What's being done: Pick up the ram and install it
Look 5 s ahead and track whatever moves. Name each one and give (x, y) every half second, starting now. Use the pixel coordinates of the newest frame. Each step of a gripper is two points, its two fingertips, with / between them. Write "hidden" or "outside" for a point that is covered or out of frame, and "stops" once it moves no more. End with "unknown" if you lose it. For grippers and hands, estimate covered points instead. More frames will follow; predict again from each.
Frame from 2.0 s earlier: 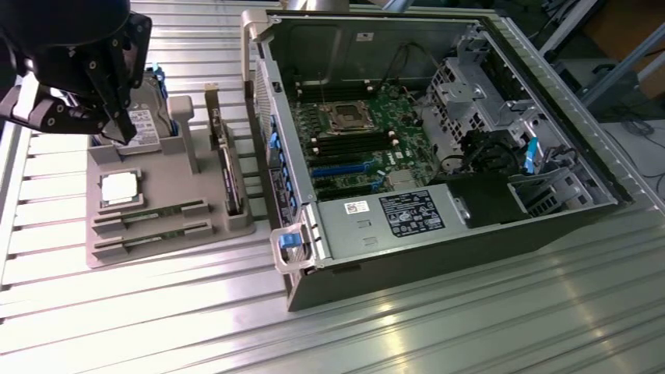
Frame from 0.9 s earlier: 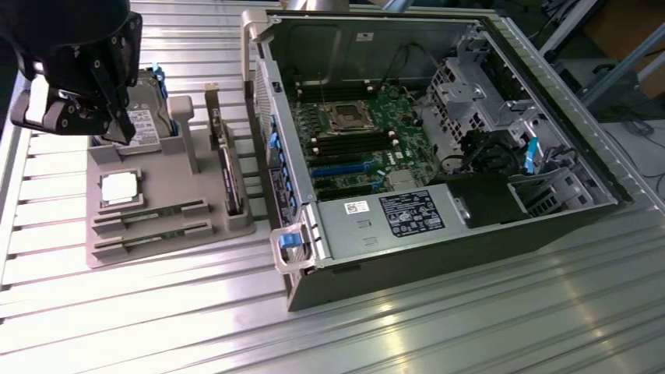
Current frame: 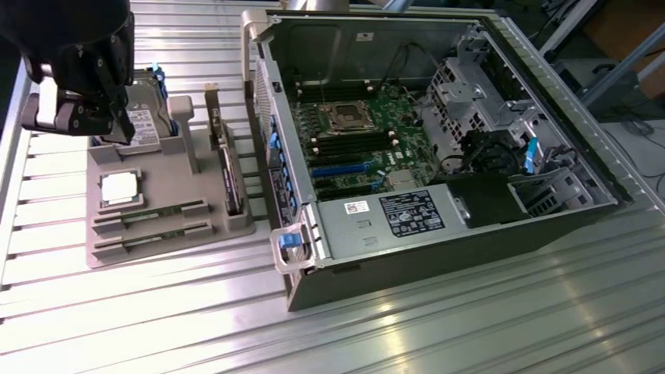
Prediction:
black two-finger gripper: (123, 143)/(126, 140) (122, 143)/(125, 140) (121, 143)/(124, 140) (121, 143)/(123, 139) (119, 148)/(123, 135) (118, 152)/(124, 131) (118, 152)/(124, 131) (120, 155)/(125, 134) (122, 161)/(127, 140) (124, 166)/(129, 145) (126, 172)/(130, 150)

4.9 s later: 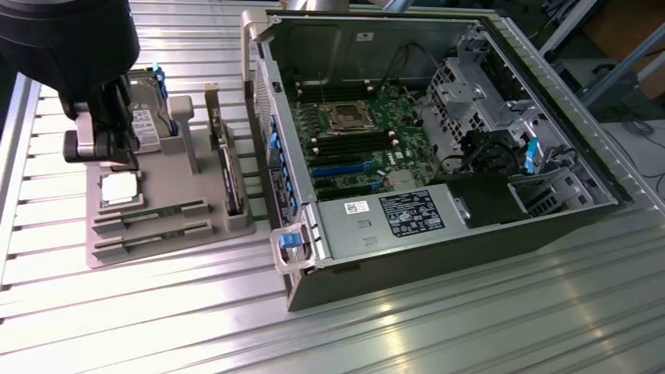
black two-finger gripper: (126, 170)/(130, 149) (128, 176)/(132, 155) (130, 182)/(134, 161) (133, 187)/(136, 166) (136, 193)/(140, 173) (140, 198)/(143, 179) (142, 202)/(145, 183) (145, 206)/(147, 188) (147, 211)/(149, 192) (150, 218)/(151, 201) (152, 223)/(153, 206)

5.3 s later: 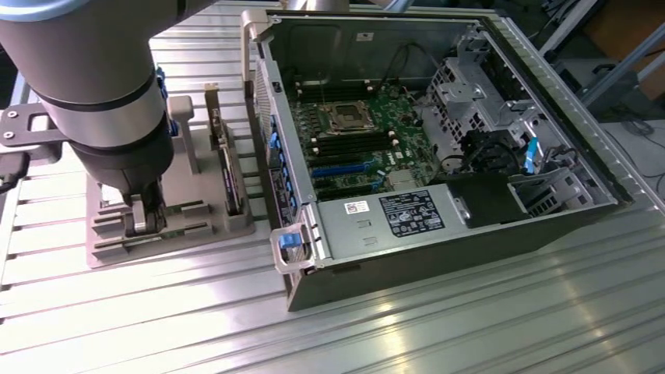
black two-finger gripper: (153, 226)/(155, 210) (154, 230)/(156, 213) (156, 233)/(157, 217) (156, 236)/(157, 220) (155, 239)/(156, 224) (153, 242)/(154, 227) (153, 241)/(154, 230) (153, 239)/(154, 233) (153, 238)/(154, 235) stops

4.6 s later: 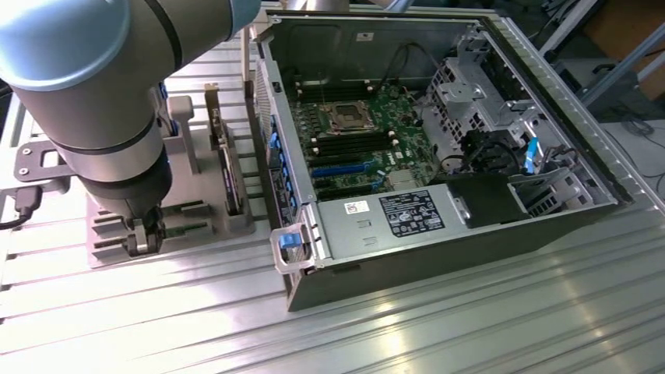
green RAM stick: (151, 237) (148, 233) (145, 228) (141, 223) (137, 217) (133, 212) (128, 203) (123, 195) (117, 186) (111, 176) (104, 165)
black two-finger gripper: (152, 237)/(153, 234) (149, 233)/(150, 230) (146, 228)/(147, 225) (142, 223)/(143, 220) (139, 217)/(140, 214) (135, 212)/(136, 209) (130, 204)/(131, 201) (125, 195)/(126, 192) (120, 187)/(121, 184) (114, 177)/(115, 174) (107, 166)/(108, 162)

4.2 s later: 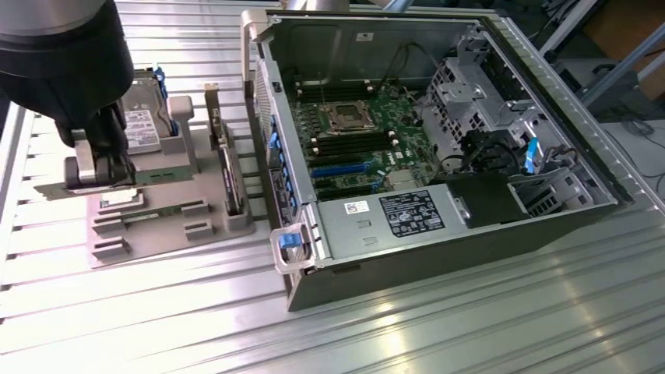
green RAM stick: (115, 183) (108, 172) (101, 161) (94, 149) (87, 138) (81, 124) (75, 111) (75, 100) (94, 102) (114, 103) (142, 104)
black two-finger gripper: (117, 184)/(118, 181) (111, 172)/(112, 169) (104, 161)/(105, 157) (98, 150)/(99, 146) (91, 138)/(93, 134) (84, 124)/(86, 120) (77, 111)/(79, 107) (77, 100)/(79, 96) (101, 102)/(103, 98) (125, 103)/(127, 99) (155, 104)/(156, 100)

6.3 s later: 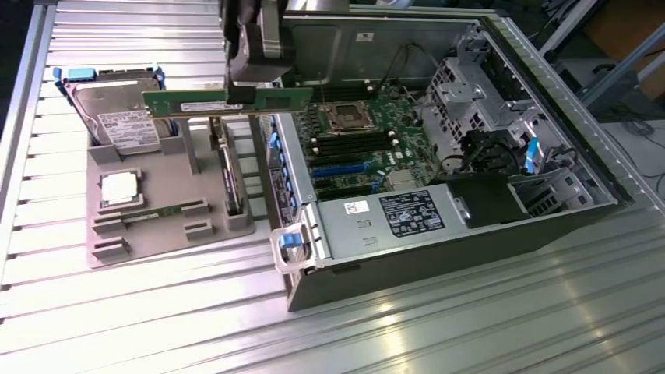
green RAM stick: (229, 103) (261, 102) (291, 100) (317, 99) (340, 97) (362, 94) (383, 91) (405, 88) (419, 75) (433, 62) (444, 52)
black two-finger gripper: (241, 103)/(242, 99) (271, 102)/(272, 98) (300, 100)/(301, 96) (327, 99)/(327, 95) (351, 97)/(350, 93) (373, 94)/(373, 90) (396, 91)/(395, 88) (419, 88)/(418, 85) (433, 75)/(432, 72) (447, 62)/(446, 59) (458, 52)/(457, 49)

